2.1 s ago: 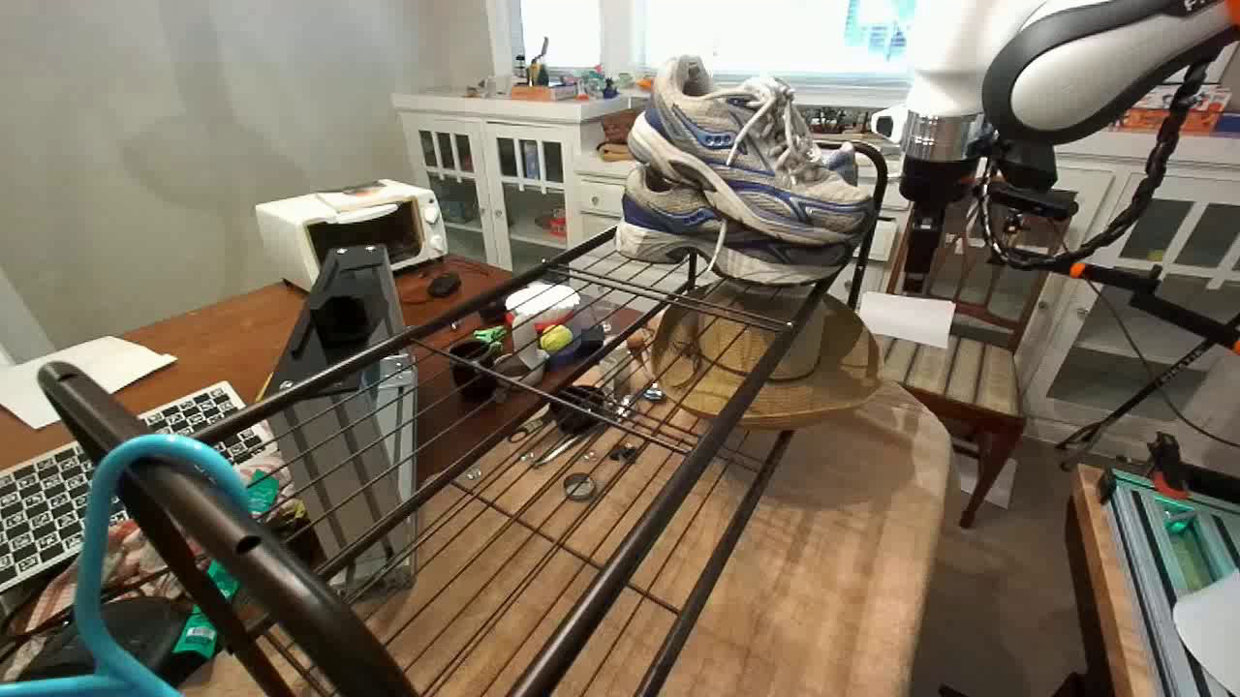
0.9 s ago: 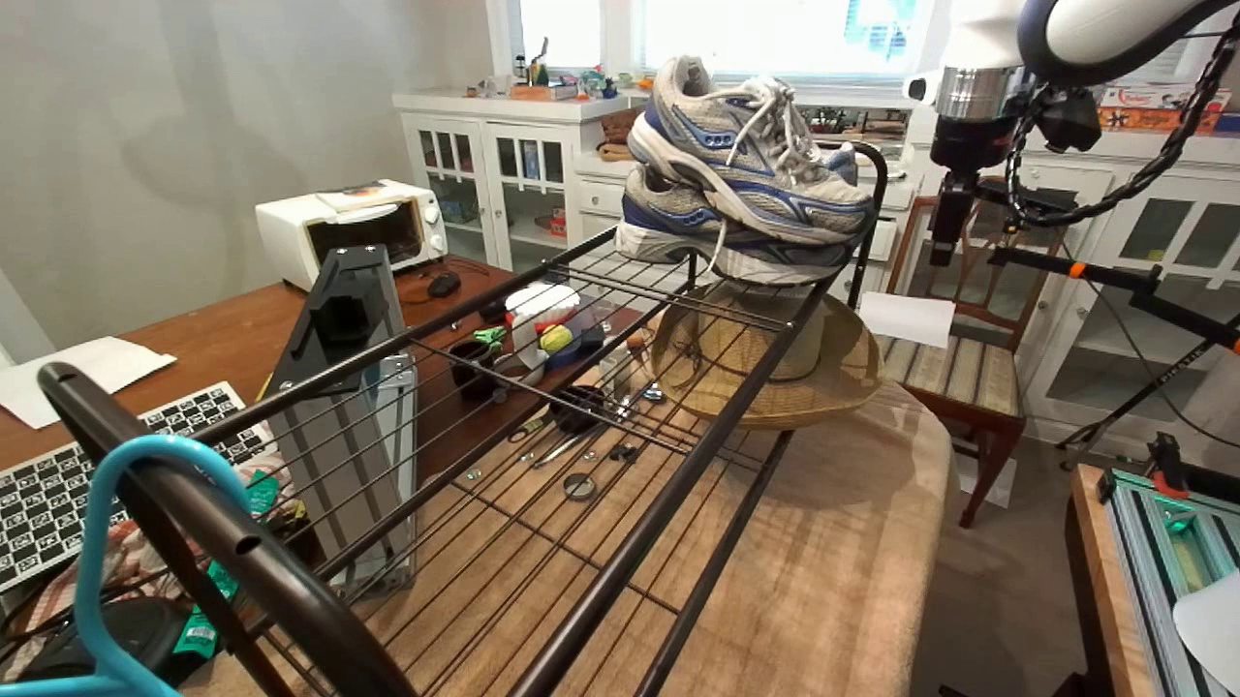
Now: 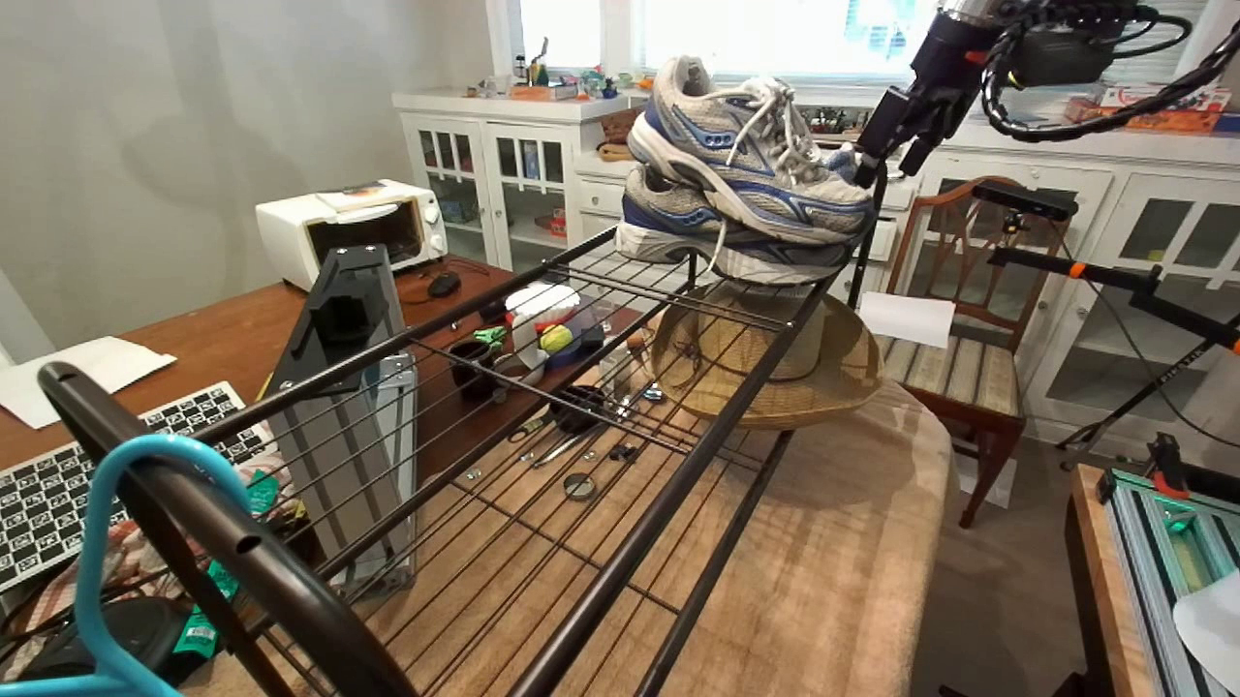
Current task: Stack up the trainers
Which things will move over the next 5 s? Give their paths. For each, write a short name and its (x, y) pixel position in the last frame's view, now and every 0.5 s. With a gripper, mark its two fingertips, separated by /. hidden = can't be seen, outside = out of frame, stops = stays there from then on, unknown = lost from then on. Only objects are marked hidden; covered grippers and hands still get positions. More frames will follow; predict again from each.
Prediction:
gripper: (903, 173)/(862, 186) (894, 167)/(845, 175) (892, 166)/(839, 170) (872, 157)/(812, 154) (848, 169)/(783, 161) (839, 183)/(773, 174) (829, 199)/(781, 193) (808, 204)/(794, 202) (801, 200)/(792, 199) (793, 190)/(784, 188) (786, 162)/(777, 160)

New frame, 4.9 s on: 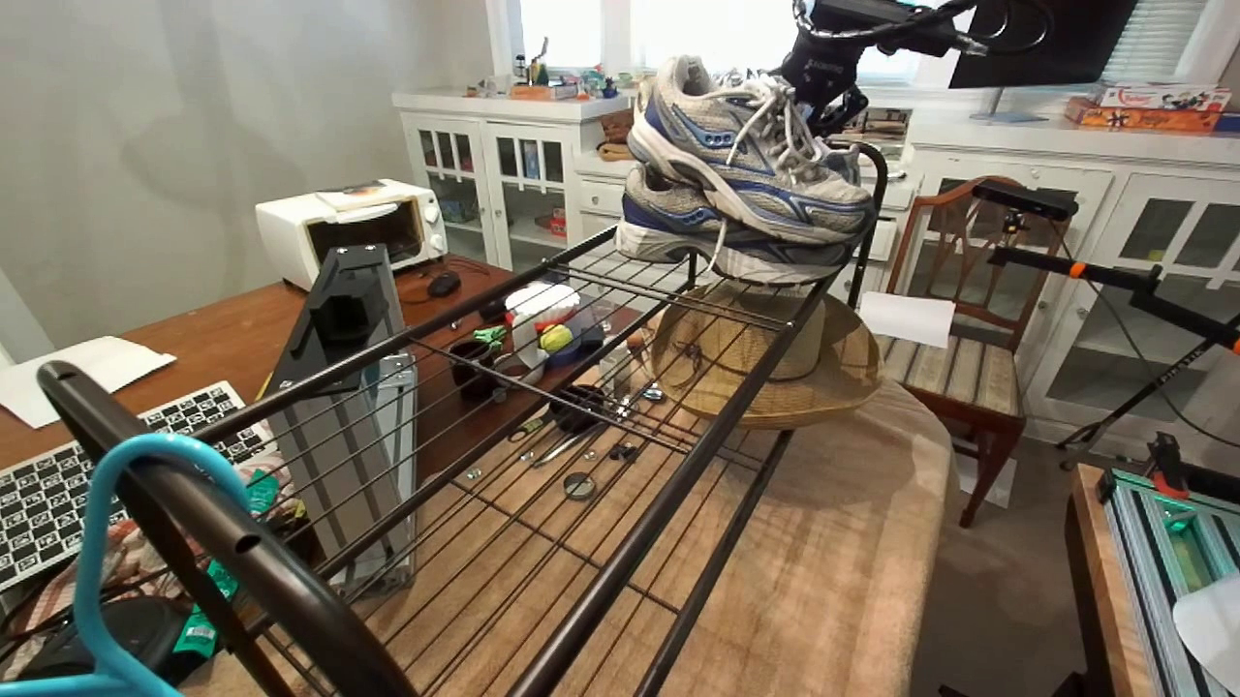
gripper: (786, 166)/(777, 164) (797, 161)/(788, 160) (799, 192)/(790, 193) (804, 196)/(784, 198) (828, 169)/(771, 169) (841, 138)/(775, 129) (880, 122)/(812, 108) (900, 153)/(831, 139) (896, 182)/(832, 168) (868, 181)/(832, 173) (864, 182)/(849, 180)

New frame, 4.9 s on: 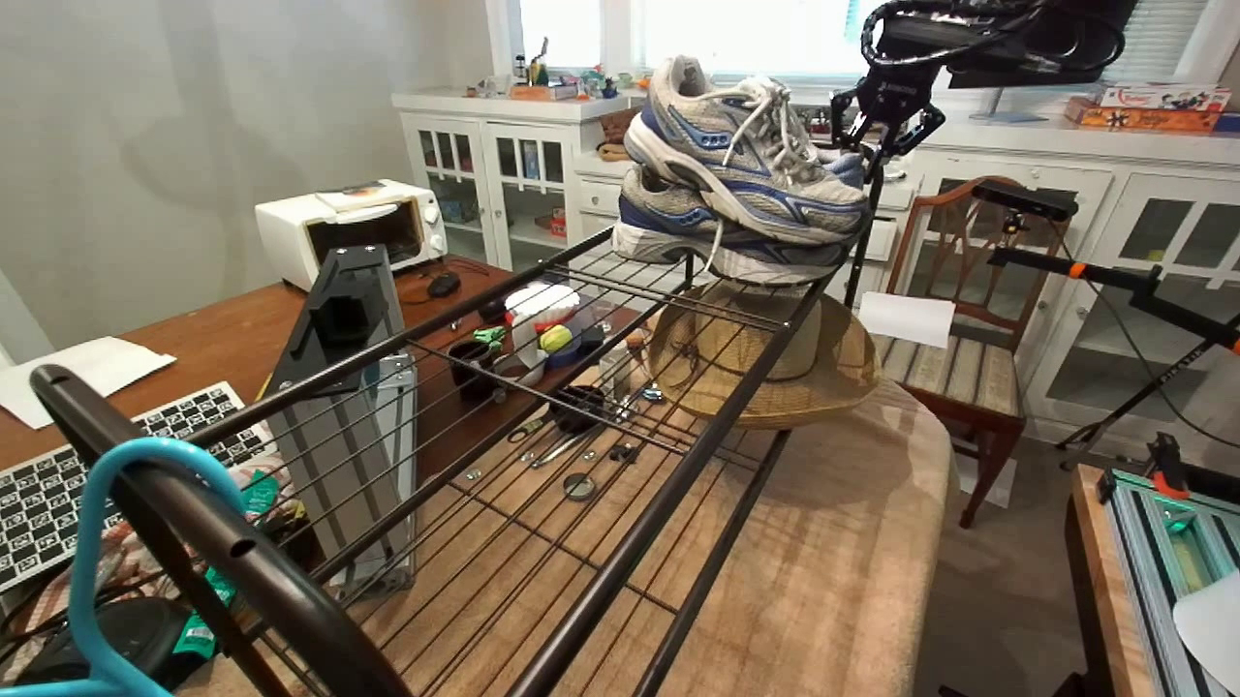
light blue and white trainer: (769, 168) (766, 168) (763, 159) (761, 134) (761, 103) (763, 74) (757, 75) (745, 83) (736, 93) stops
gripper: (865, 182)/(847, 178) (854, 186)/(843, 185) (848, 177)/(837, 175) (852, 147)/(841, 145) (863, 108)/(852, 107) (867, 75)/(855, 74) (867, 67)/(854, 68) (849, 76)/(837, 77) (840, 88)/(827, 89) stops

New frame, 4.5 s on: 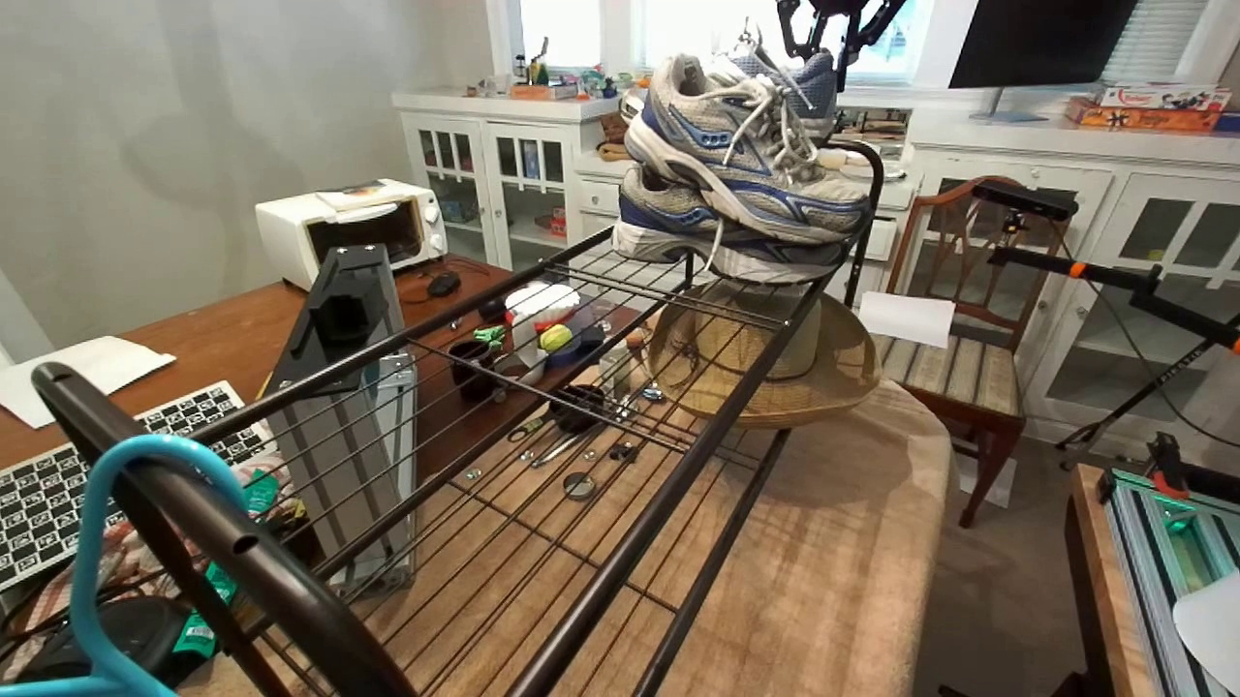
gripper: (838, 90)/(824, 92) (832, 93)/(819, 95) (842, 92)/(802, 97) (857, 77)/(779, 87) (858, 68)/(780, 77) (868, 44)/(788, 49) (861, 23)/(786, 15) (900, 33)/(835, 24) (932, 52)/(889, 49) (943, 80)/(920, 83) (940, 89)/(923, 92)

